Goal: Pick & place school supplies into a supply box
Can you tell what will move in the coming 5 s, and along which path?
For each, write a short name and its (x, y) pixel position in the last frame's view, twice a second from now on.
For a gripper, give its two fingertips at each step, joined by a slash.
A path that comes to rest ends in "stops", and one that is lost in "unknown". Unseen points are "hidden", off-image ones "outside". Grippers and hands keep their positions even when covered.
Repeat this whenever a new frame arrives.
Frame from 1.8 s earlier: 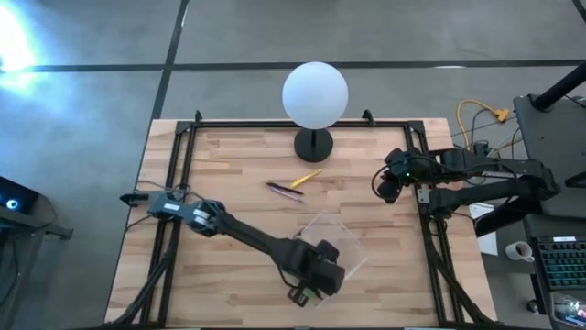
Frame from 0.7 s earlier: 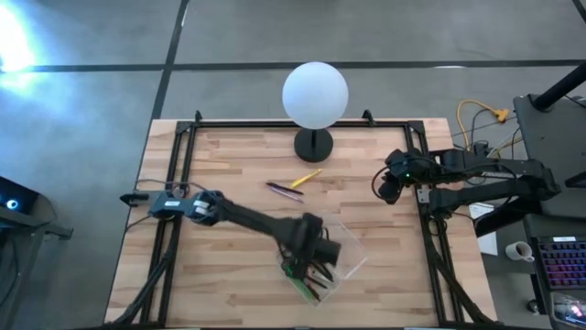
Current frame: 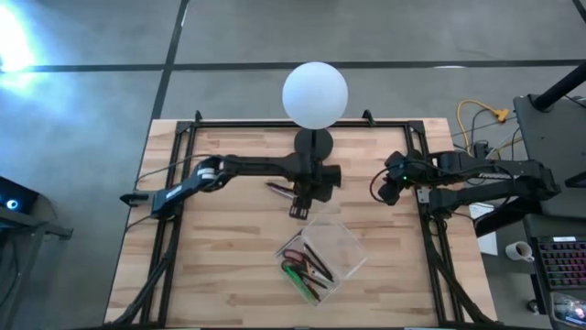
robot's left gripper: (306, 197)/(304, 204) (299, 196)/(297, 203) (294, 198)/(292, 204) (293, 195)/(291, 201) (291, 197)/(289, 203) (287, 201)/(287, 202) (288, 201)/(288, 201) (309, 233)/(308, 233) (303, 222)/(303, 222) (292, 219)/(286, 227) (283, 214)/(279, 220)

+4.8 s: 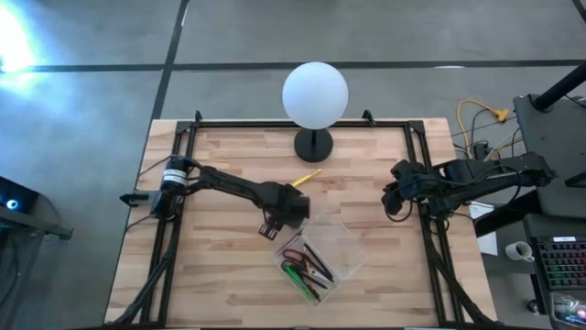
clear plastic supply box: (321, 259) (321, 259) (321, 259) (321, 259) (321, 259) (321, 259) (318, 256) (306, 242) (307, 244) stops
red-handled scissors: (303, 266) (303, 266) (303, 266) (303, 266) (303, 266) (303, 266) (303, 266) hidden (289, 258) (293, 259) (298, 259)
light purple pen: hidden hidden hidden hidden hidden hidden (311, 264) (300, 247) (300, 247) (303, 247) (306, 247)
green pen: (299, 281) (299, 281) (299, 281) (299, 281) (299, 281) (299, 281) (296, 278) (286, 263) (291, 259) (296, 258) (299, 258)
robot's left gripper: (286, 213)/(281, 222) (280, 217)/(280, 217) (283, 213)/(283, 213) (304, 223)/(304, 223) (306, 266)/(306, 268) (308, 264)/(307, 268) (281, 244)/(280, 248) (276, 239)/(275, 242) (261, 239)/(261, 243) (273, 228)/(274, 232) (265, 221)/(269, 227)

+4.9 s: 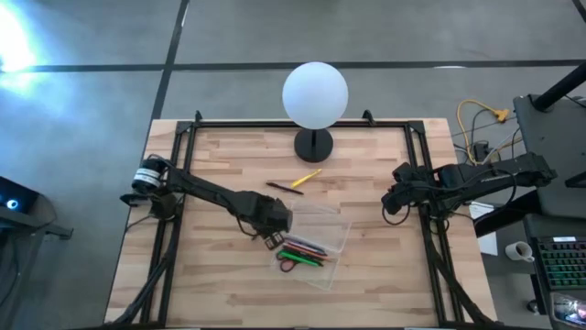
robot's left gripper: (267, 224)/(270, 228) (262, 222)/(267, 229) (259, 222)/(259, 223) (278, 209)/(278, 209) (307, 258)/(307, 259) (306, 254)/(304, 264) (287, 191)/(286, 198) (284, 184)/(283, 190) (282, 178)/(280, 187) (281, 184)/(280, 191) (277, 190)/(277, 190)

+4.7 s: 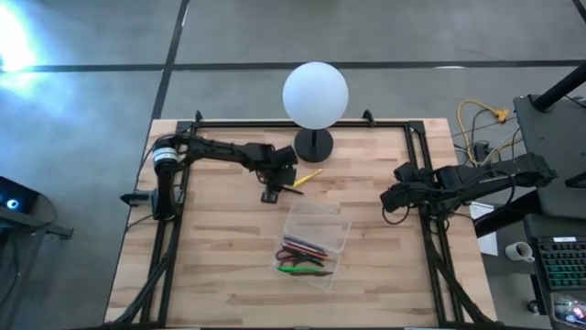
black pen: (285, 188) hidden hidden hidden hidden (305, 265) stops
robot's left gripper: (281, 187)/(280, 191) (275, 188)/(275, 188) (284, 174)/(284, 174) (313, 239)/(313, 240) (305, 250)/(305, 259) (296, 194)/(294, 203) (311, 171)/(308, 179) (305, 174)/(303, 181) (301, 172)/(300, 179) (291, 179)/(291, 180) (287, 170)/(287, 172)

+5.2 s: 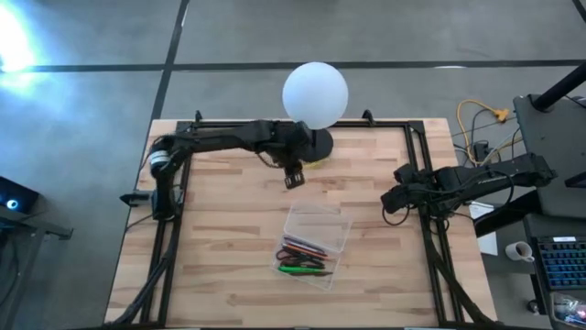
red-handled scissors: (298, 258) (298, 258) (298, 258) (298, 258) (298, 258) (300, 256) (307, 252) (308, 248) (309, 244) stops
light purple pen: (306, 247) (306, 247) (306, 247) (306, 247) (306, 247) (308, 246) (313, 243) (316, 244) (318, 246) stops
black pen: (305, 265) (305, 265) (305, 265) (305, 265) (305, 265) (305, 263) (308, 259) (306, 255) (303, 251) stops
yellow pen: (312, 164) (319, 235) (313, 261) (310, 260) (310, 260) (309, 258) (313, 258) (310, 256) stops
green pen: (299, 270) (299, 270) (299, 270) (299, 270) (299, 270) (301, 267) (305, 264) (302, 259) (299, 254) stops
robot's left gripper: (298, 169)/(299, 170) (308, 242)/(308, 243) (298, 255)/(297, 261) (293, 250)/(292, 259) (282, 293)/(282, 296) (269, 268)/(270, 270) (275, 248)/(276, 250) (290, 229)/(291, 231) (297, 214)/(298, 216) (277, 203)/(278, 205) (277, 223)/(278, 225)
robot's right gripper: (391, 190)/(394, 189) (391, 191)/(393, 189) (391, 196)/(393, 194) (372, 210)/(374, 209) (358, 201)/(360, 200) (345, 212)/(347, 210) (338, 216)/(339, 214) (340, 235)/(342, 233) (327, 243)/(328, 241) (319, 241)/(321, 240) (307, 235)/(308, 234)

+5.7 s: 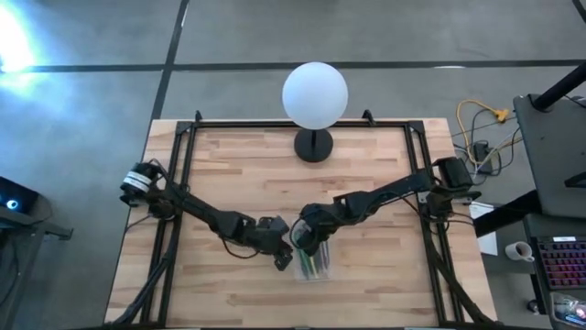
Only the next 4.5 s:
clear plastic supply box: (312, 249) (316, 243) (321, 236) stops
red-handled scissors: (312, 245) (316, 238) (320, 231) stops
light purple pen: (323, 249) (327, 242) (331, 234) stops
black pen: (307, 251) (310, 245) (314, 238) stops
yellow pen: (311, 256) (315, 250) (319, 244) stops
green pen: (302, 253) (306, 247) (309, 240) stops
robot's left gripper: (291, 247)/(292, 249) (296, 243)/(297, 244) (279, 231)/(281, 232) (275, 204)/(276, 206) (264, 201)/(264, 204) (240, 184)/(240, 186) (233, 182)/(232, 184) (237, 184)/(236, 186) (242, 189)/(242, 190) (245, 193)/(245, 195)
robot's right gripper: (305, 244)/(306, 242) (306, 243)/(308, 241) (310, 226)/(312, 224) (361, 179)/(362, 176) (377, 198)/(375, 195) (390, 191)/(389, 189) (373, 197)/(372, 194) stops

